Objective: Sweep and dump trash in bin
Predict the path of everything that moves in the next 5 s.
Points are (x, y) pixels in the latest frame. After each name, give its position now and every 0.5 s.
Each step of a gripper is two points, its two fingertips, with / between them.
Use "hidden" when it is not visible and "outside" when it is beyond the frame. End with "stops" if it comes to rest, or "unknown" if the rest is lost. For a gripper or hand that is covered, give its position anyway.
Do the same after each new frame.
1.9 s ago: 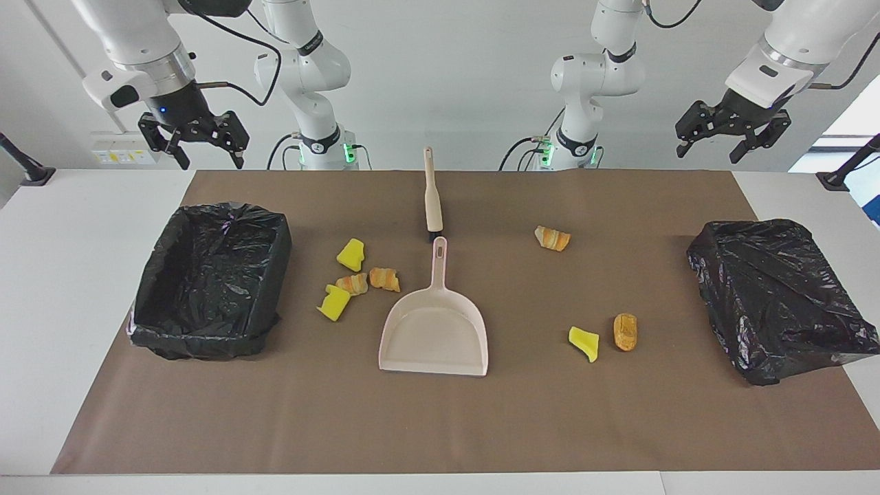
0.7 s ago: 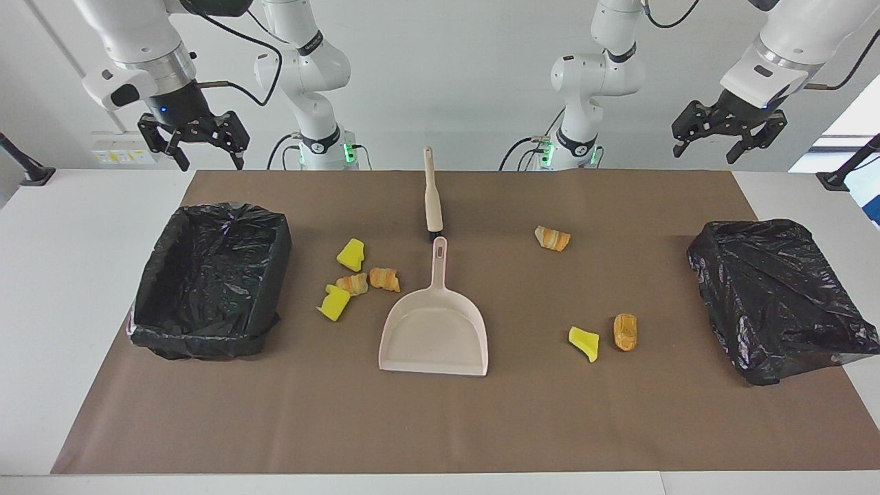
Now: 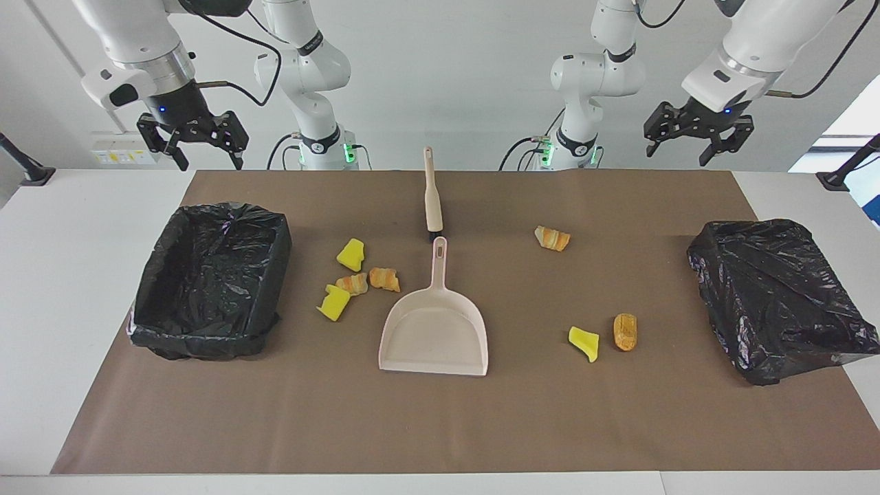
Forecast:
beige hand brush: (432, 197) (432, 197) (432, 197) (432, 197) (432, 197) (432, 197) hidden hidden (477, 214) (526, 259) (586, 312)
left gripper: (184, 170)/(239, 169) (184, 170)/(239, 169) (199, 176)/(254, 173) (221, 195)/(276, 193) (241, 219)/(294, 218) (317, 261)/(368, 265) (411, 284)/(454, 283) (423, 281)/(458, 280) (427, 268)/(459, 267) (429, 265)/(455, 264) (432, 263)/(448, 263)
right gripper: (649, 157)/(703, 165) (553, 162)/(604, 172) (490, 171)/(535, 179) (449, 175)/(488, 181) (422, 178)/(458, 179) (417, 183)/(445, 183) (424, 180)/(437, 180) (427, 180)/(440, 180) (468, 188)/(481, 188) (522, 227)/(535, 229) (594, 279)/(608, 283)

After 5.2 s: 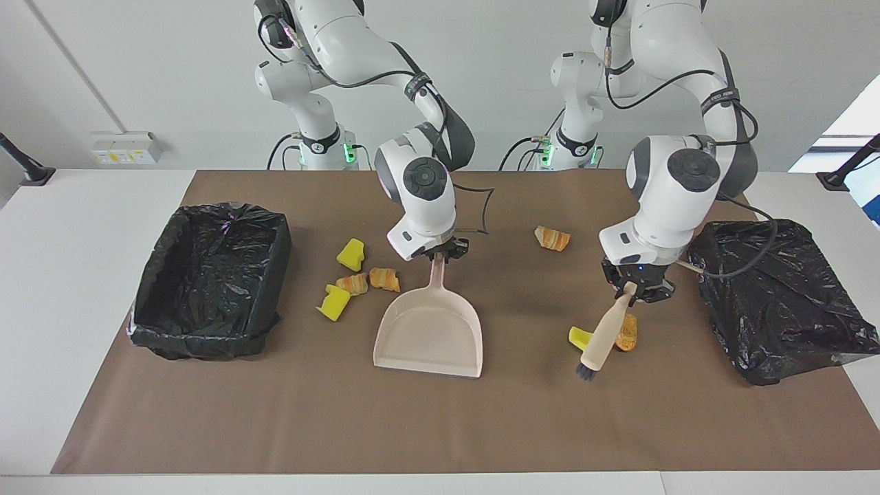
beige dustpan: (429, 326) (448, 318) (437, 272) (453, 245) (452, 230) (449, 234) (449, 233) (454, 234) stops
beige hand brush: (608, 331) (642, 364) (637, 367) (613, 332) (585, 285) (567, 252) (584, 242) (604, 239) (587, 242) (530, 235) (494, 222)
striped croissant: (553, 238) (553, 238) (553, 238) (553, 238) (553, 238) (553, 238) (553, 238) (553, 238) (541, 234) (513, 222) (494, 215)
oval bread roll: (626, 331) (626, 331) (626, 331) (611, 306) (588, 265) (580, 252) (579, 252) (577, 252) (559, 251) (512, 247) (477, 240)
yellow sponge wedge: (584, 342) (584, 342) (584, 342) (572, 319) (551, 279) (540, 257) (540, 260) (540, 260) (529, 261) (495, 259) (461, 252)
left gripper: (433, 263)/(445, 263) (426, 250)/(439, 249) (384, 212)/(395, 208) (385, 216)/(391, 208) (386, 217)/(390, 207) (385, 223)/(390, 213) (390, 221)/(394, 212) (396, 222)/(400, 212) stops
right gripper: (620, 297)/(634, 302) (671, 334)/(682, 342) (666, 341)/(677, 350) (641, 307)/(652, 316) (610, 262)/(620, 271) (589, 228)/(599, 235) (596, 209)/(607, 214) (599, 206)/(611, 206) (576, 211)/(588, 210) (521, 206)/(533, 205) (491, 194)/(503, 194)

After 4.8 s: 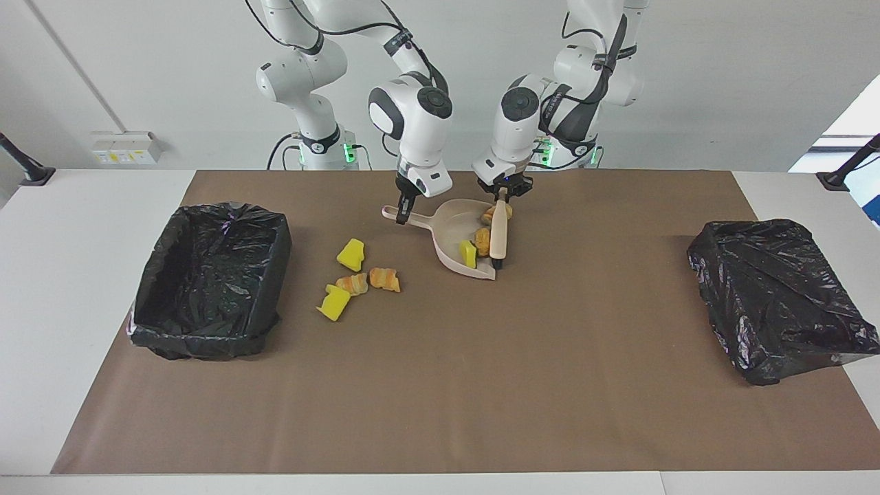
beige dustpan: (458, 235) (458, 235) (458, 235) (458, 235) (458, 235) (458, 235) (453, 237) (409, 235) (294, 219) (196, 233) (133, 242)
beige hand brush: (499, 227) (484, 215) (515, 202) (511, 196) (495, 196) (488, 194) (508, 183) (503, 180) (483, 178) (476, 181) (473, 183)
striped croissant: (496, 213) (490, 217) (488, 217) (488, 217) (475, 219) (463, 220) (460, 221) (421, 218) (315, 202) (219, 215) (157, 223)
oval bread roll: (483, 241) (466, 238) (466, 238) (466, 238) (465, 239) (465, 239) (460, 240) (413, 237) (294, 220) (196, 234) (137, 243)
yellow sponge wedge: (469, 253) (448, 249) (448, 249) (448, 249) (448, 249) (448, 249) (442, 250) (391, 246) (266, 232) (168, 244) (110, 253)
left gripper: (400, 223)/(404, 213) (400, 223)/(404, 213) (400, 223)/(404, 213) (400, 223)/(404, 213) (400, 223)/(404, 213) (400, 223)/(404, 213) (394, 222)/(399, 213) (342, 205)/(349, 195) (214, 181)/(223, 172) (111, 194)/(121, 184) (40, 202)/(50, 191)
right gripper: (495, 199)/(507, 199) (484, 184)/(496, 186) (511, 173)/(523, 173) (502, 169)/(514, 169) (484, 171)/(497, 169) (478, 169)/(491, 168) (499, 155)/(511, 154) (491, 154)/(504, 152) (471, 153)/(484, 152) (466, 158)/(478, 158) (465, 161)/(477, 161)

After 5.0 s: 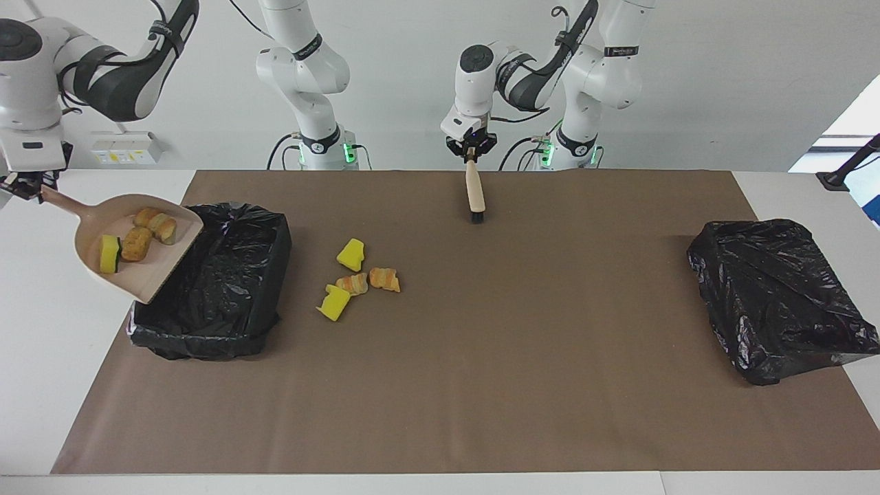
beige dustpan: (131, 242) (125, 242) (121, 241) (142, 224) (231, 262) (319, 293) (404, 320) (453, 333) (465, 338) stops
striped croissant: (155, 223) (180, 228) (199, 236) stops
oval bread roll: (136, 243) (191, 260) stops
yellow sponge wedge: (109, 253) (159, 264) (181, 283) stops
left gripper: (37, 202)/(47, 191) (30, 206)/(39, 195) (22, 205)/(32, 194) (47, 173)/(59, 162) (183, 187)/(200, 183) (297, 216)/(313, 214) (400, 246)/(416, 246) (448, 263)/(462, 263) (457, 269)/(476, 269) (431, 222)/(470, 220) (431, 164)/(475, 162)
right gripper: (465, 161)/(477, 161) (461, 162)/(480, 162) (455, 169)/(492, 172) (502, 179)/(544, 187) (559, 166)/(608, 177) (598, 161)/(649, 171) (632, 157)/(685, 167) (641, 157)/(695, 166) (641, 155)/(695, 165) (651, 155)/(706, 164) (658, 156)/(713, 163)

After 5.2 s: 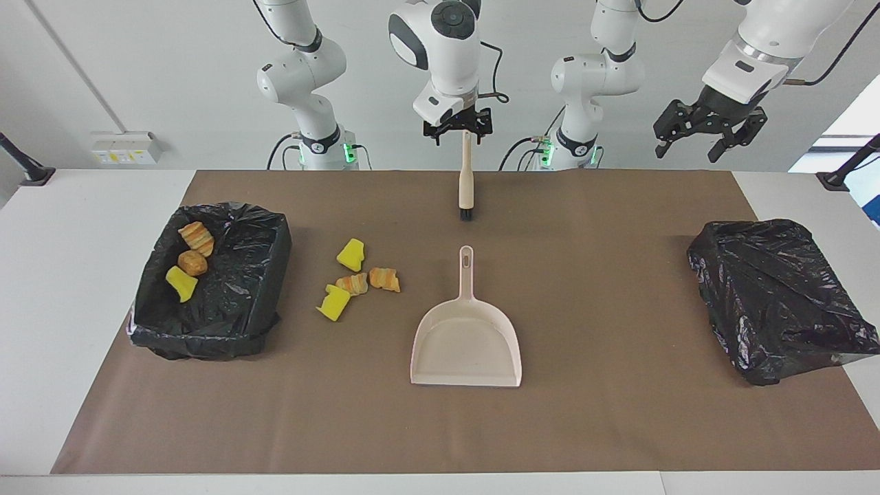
beige dustpan: (466, 338) (466, 338) (466, 338) (466, 338) (466, 338) (466, 338) (466, 338) (466, 337) (466, 336) (486, 308) (493, 273)
beige hand brush: (466, 179) (466, 179) (466, 179) (466, 179) (466, 179) (460, 178) (424, 174) (367, 198) (312, 252) (335, 265) (352, 256)
yellow sponge chunk: (351, 254) (351, 254) (351, 254) (351, 254) (351, 254) (351, 254) (351, 254) (351, 254) (351, 254) (357, 249) (368, 241)
yellow sponge block: (334, 302) (334, 302) (334, 302) (334, 302) (334, 302) (334, 302) (334, 302) (334, 302) (334, 302) (350, 297) (376, 287)
small striped pastry: (353, 283) (353, 283) (353, 283) (353, 283) (353, 283) (353, 283) (353, 283) (353, 283) (353, 283) (364, 276) (384, 262)
small orange croissant: (385, 279) (385, 279) (385, 279) (385, 279) (385, 279) (385, 279) (385, 279) (385, 279) (385, 279) (392, 276) (405, 270)
left gripper: (437, 144)/(478, 143) (445, 144)/(481, 143) (450, 150)/(483, 150) (454, 153)/(480, 153) (459, 153)/(475, 153) (458, 153)/(469, 153) (423, 147)/(434, 147) (363, 167)/(375, 167) (304, 215)/(317, 215) (324, 230)/(336, 230) (344, 220)/(356, 220)
right gripper: (659, 157)/(714, 162) (663, 158)/(717, 161) (655, 164)/(710, 169) (608, 199)/(661, 207) (538, 252)/(589, 263) (477, 278)/(523, 289) (453, 287)/(495, 296) (452, 288)/(484, 295) (467, 287)/(485, 292) (509, 269)/(521, 276) (532, 247)/(539, 255)

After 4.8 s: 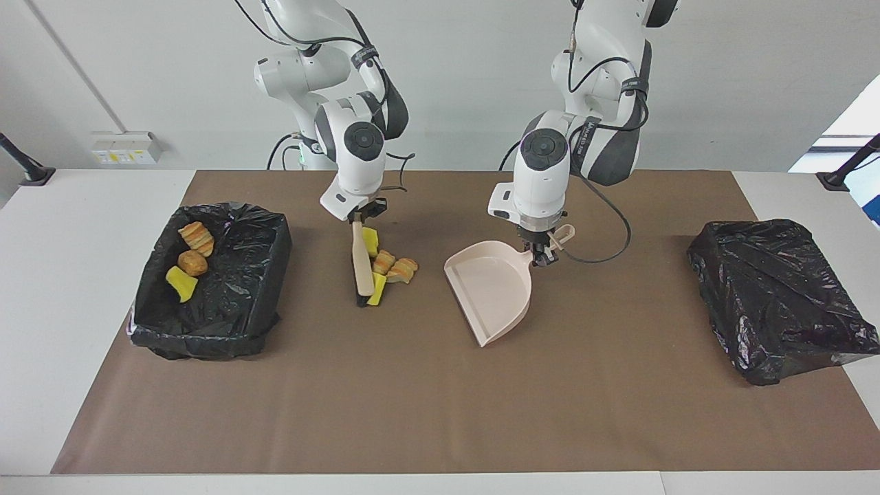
beige dustpan: (496, 285) (488, 252) (486, 248) (485, 249) (484, 250) (483, 251) (486, 249) (490, 246) (492, 245) (496, 247) (511, 250)
beige hand brush: (362, 258) (334, 250) (342, 249) (397, 243) (441, 223) (402, 213) (367, 201) (408, 207) (445, 209) (441, 204) (423, 200)
yellow sponge chunk: (367, 241) (369, 241) (374, 238) (391, 229) (397, 224) (397, 224) (401, 224) (432, 223) (463, 225) (473, 230) (487, 232)
yellow sponge block: (374, 289) (379, 285) (385, 284) (415, 277) (467, 260) (465, 261) (465, 255) (467, 253) (468, 250) (472, 252) (487, 254)
small striped pastry: (382, 263) (388, 260) (391, 259) (415, 250) (462, 233) (460, 235) (462, 229) (466, 226) (482, 228) (493, 232) (510, 236)
small orange croissant: (403, 271) (408, 268) (412, 268) (435, 261) (481, 244) (480, 244) (483, 242) (486, 239) (493, 247) (501, 253) (518, 258)
left gripper: (351, 224)/(363, 224) (332, 212)/(344, 212) (340, 214)/(352, 214) (388, 211)/(400, 210) (432, 190)/(443, 188) (397, 176)/(410, 175) (367, 169)/(378, 168) (408, 172)/(420, 173) (445, 172)/(457, 174) (436, 169)/(448, 170) (415, 165)/(427, 165)
right gripper: (533, 257)/(542, 265) (529, 228)/(535, 238) (527, 225)/(532, 235) (526, 229)/(532, 238) (525, 230)/(530, 239) (523, 231)/(528, 241) (525, 231)/(530, 241) (526, 231)/(530, 241) (528, 231)/(532, 241) (534, 233)/(537, 243) (555, 238)/(558, 250)

